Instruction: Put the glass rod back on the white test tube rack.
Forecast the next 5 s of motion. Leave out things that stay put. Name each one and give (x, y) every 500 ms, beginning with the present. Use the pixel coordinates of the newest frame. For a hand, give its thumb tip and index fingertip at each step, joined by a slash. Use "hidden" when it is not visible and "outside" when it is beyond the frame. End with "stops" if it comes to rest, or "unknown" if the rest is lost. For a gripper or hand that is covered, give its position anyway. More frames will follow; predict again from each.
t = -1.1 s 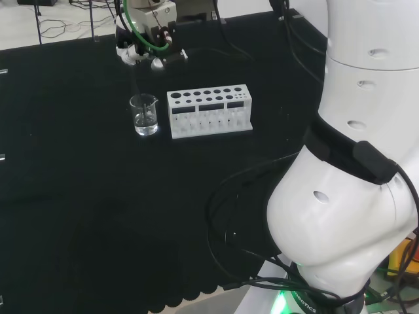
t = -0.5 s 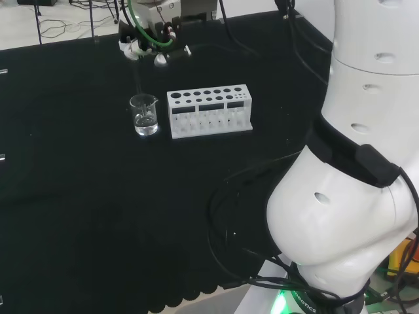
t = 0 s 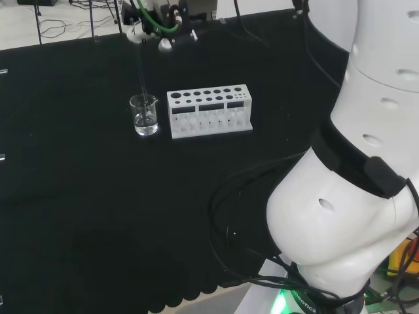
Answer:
glass rod: (142, 71) (169, 52) (194, 52) (219, 57) (218, 59) (217, 62) (217, 68) (218, 77) (218, 82) (220, 85) (222, 88)
robot hand: (141, 36)/(135, 39) (169, 21)/(163, 22) (195, 22)/(189, 22) (221, 27)/(215, 27) (220, 29)/(214, 30) (219, 32)/(212, 33) (218, 38)/(212, 39) (220, 47)/(214, 48) (218, 52)/(212, 53) (222, 55)/(216, 56) (225, 58)/(219, 59)

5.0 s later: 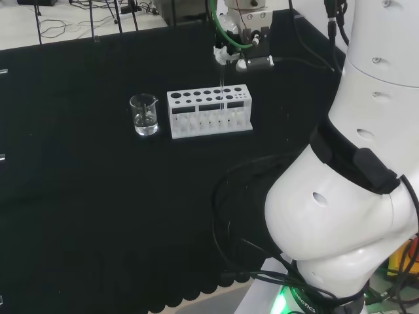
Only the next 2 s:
robot hand: (225, 58)/(219, 59) (228, 63)/(223, 63) (231, 61)/(225, 61) (228, 64)/(218, 48) (228, 64)/(217, 44)

